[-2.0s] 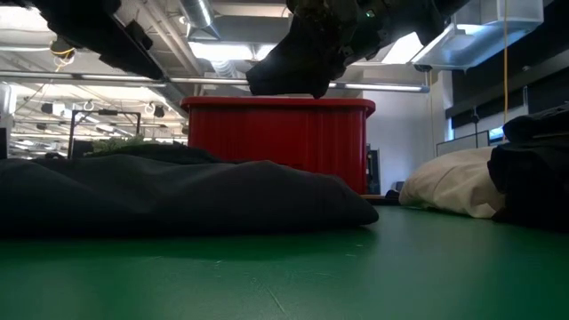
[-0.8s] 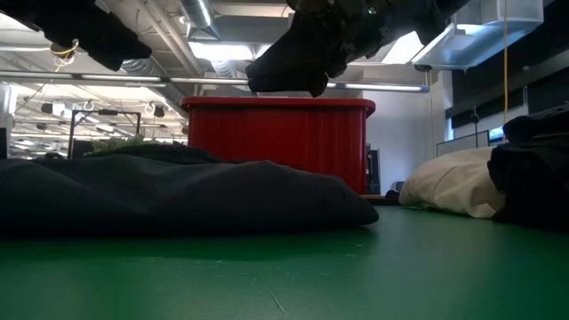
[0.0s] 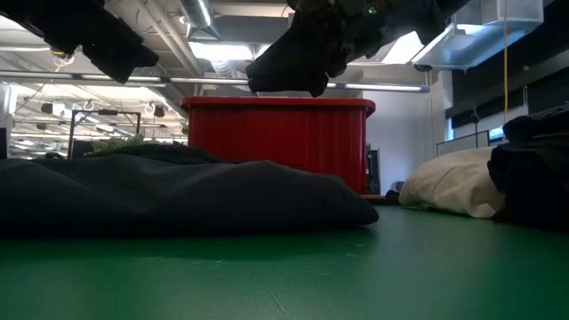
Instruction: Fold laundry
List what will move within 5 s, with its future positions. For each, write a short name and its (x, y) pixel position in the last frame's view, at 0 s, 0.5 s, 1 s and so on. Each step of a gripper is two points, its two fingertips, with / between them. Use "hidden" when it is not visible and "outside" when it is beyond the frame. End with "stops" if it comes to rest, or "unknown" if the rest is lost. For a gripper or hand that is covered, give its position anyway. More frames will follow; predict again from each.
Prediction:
left gripper: (154, 66)/(158, 59) (148, 97)/(152, 89) (101, 113)/(113, 103) (55, 132)/(78, 128) (43, 121)/(71, 111) (32, 137)/(65, 119) (13, 170)/(32, 156) (0, 195)/(9, 182) (0, 197)/(8, 185) (0, 200)/(7, 187) (0, 190)/(5, 174)
right gripper: (250, 90)/(245, 72) (250, 90)/(245, 72) (250, 88)/(247, 71) (249, 84)/(246, 74) (249, 108)/(248, 100) (286, 142)/(254, 135) (306, 173)/(265, 155) (318, 196)/(274, 168) (319, 201)/(277, 171) (320, 206)/(279, 173) (321, 193)/(280, 166)

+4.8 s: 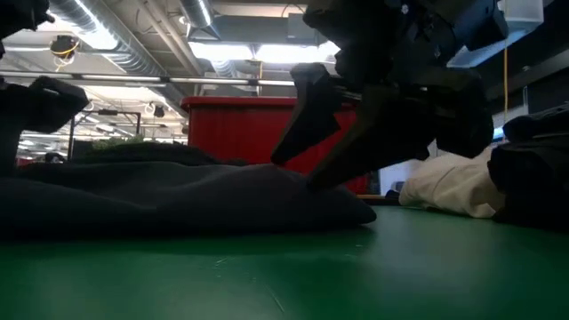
dark grey folded garment: (171, 200) (171, 200) (171, 200) (167, 199) (174, 187) (179, 181) (181, 183) (162, 168) (153, 169) stops
left gripper: (0, 191)/(7, 176) (0, 187)/(0, 169) (0, 218)/(0, 182) (0, 203)/(0, 191) (0, 170)/(0, 161) (0, 150)/(0, 139) (0, 148)/(0, 132) (0, 62)/(13, 31) (100, 60)/(147, 44) (124, 87)/(188, 92) (163, 126)/(180, 115)
right gripper: (309, 188)/(273, 163) (347, 203)/(294, 173) (340, 234)/(299, 188) (309, 220)/(300, 203) (318, 188)/(312, 174) (321, 166)/(316, 154) (314, 158)/(310, 147) (277, 123)/(275, 114) (258, 126)/(255, 117) stops

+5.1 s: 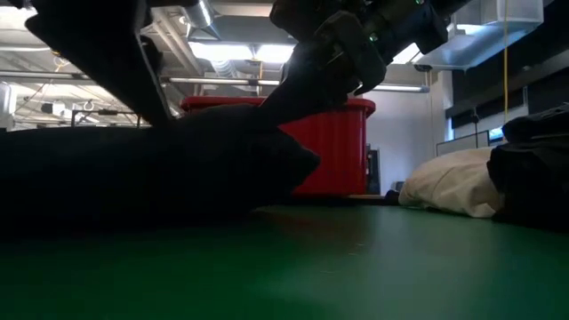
dark grey folded garment: (153, 170) (153, 169) (156, 171) (157, 173) (151, 173) (150, 166) (150, 156) (148, 147) (154, 147) (172, 122) (194, 79)
left gripper: (171, 133)/(178, 120) (142, 135)/(149, 126) (113, 161)/(126, 149) (87, 180)/(104, 166) (80, 168)/(95, 157) (81, 151)/(94, 141) (78, 133)/(93, 123) (69, 122)/(90, 109) (26, 135)/(49, 123) (43, 107)/(59, 99) (93, 47)/(105, 44)
right gripper: (253, 127)/(251, 118) (248, 126)/(246, 117) (253, 129)/(251, 120) (259, 133)/(256, 124) (248, 127)/(243, 116) (230, 129)/(224, 113) (229, 146)/(223, 125) (220, 117)/(215, 104) (221, 110)/(216, 98) outside outside

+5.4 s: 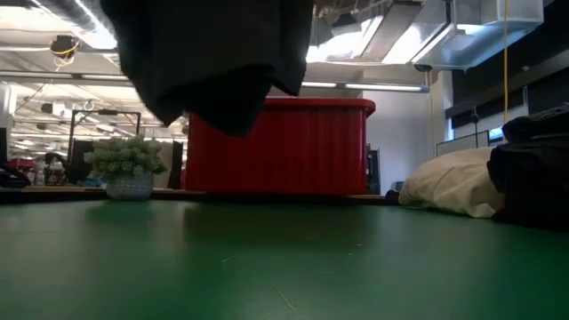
dark grey folded garment: (212, 44) (240, 41) (259, 46) (271, 71) (277, 94) (277, 108) (277, 113) (277, 120) hidden hidden hidden
left gripper: (133, 0)/(142, 0) (178, 0)/(185, 0) (209, 16)/(216, 13) (230, 53)/(236, 48) (240, 82)/(245, 77) (240, 97)/(245, 92) (240, 102)/(246, 96) (239, 112)/(245, 107) (230, 131)/(240, 126) (218, 117)/(233, 112) (215, 92)/(228, 87)
right gripper: outside (300, 0)/(295, 0) (303, 16)/(298, 12) (308, 52)/(304, 46) (311, 81)/(307, 75) (311, 97)/(307, 91) (311, 101)/(306, 95) (313, 113)/(307, 107) (327, 135)/(317, 129) (335, 119)/(321, 114) (334, 98)/(322, 93)

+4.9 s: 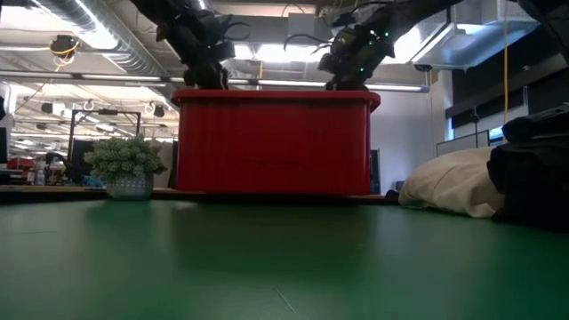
stack of dark clothes: (539, 171) (539, 171) (539, 171) (539, 171) (539, 171) (539, 171) (539, 171) (540, 175) (538, 178) (530, 178) (535, 176)
left gripper: (213, 103)/(228, 98) (221, 45)/(232, 43) (220, 49)/(228, 46) (213, 61)/(220, 58) (209, 79)/(214, 74) (209, 82)/(214, 75) (211, 79)/(216, 73) stops
right gripper: (340, 107)/(325, 100) (314, 65)/(309, 62) (296, 76)/(293, 73) (315, 89)/(312, 83) (459, 82)/(433, 74) outside outside (567, 173)/(565, 151) (567, 171)/(551, 149) (558, 164)/(528, 144) (565, 156)/(540, 140)

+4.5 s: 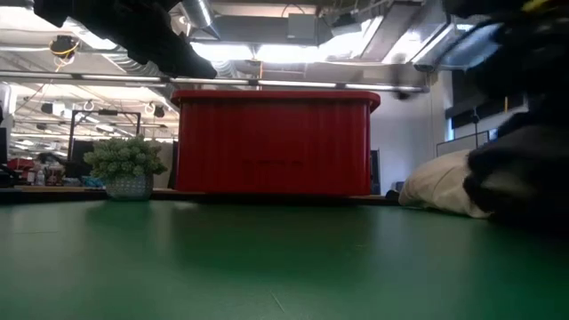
stack of dark clothes: (530, 178) (535, 176) (539, 175) (539, 174) (539, 174) (542, 169) (542, 170) (492, 171) (414, 172) (372, 170) (368, 165)
left gripper: (212, 78)/(217, 72) (212, 78)/(217, 72) (212, 78)/(217, 72) (212, 78)/(217, 72) (212, 78)/(217, 72) (212, 78)/(217, 72) (217, 71)/(221, 64) (219, 68)/(223, 61) stops
right gripper: (558, 164)/(528, 144) (565, 156)/(540, 140) (567, 110)/(553, 99) outside outside outside outside outside (516, 171)/(488, 153) (476, 170)/(446, 152) (489, 148)/(451, 119)

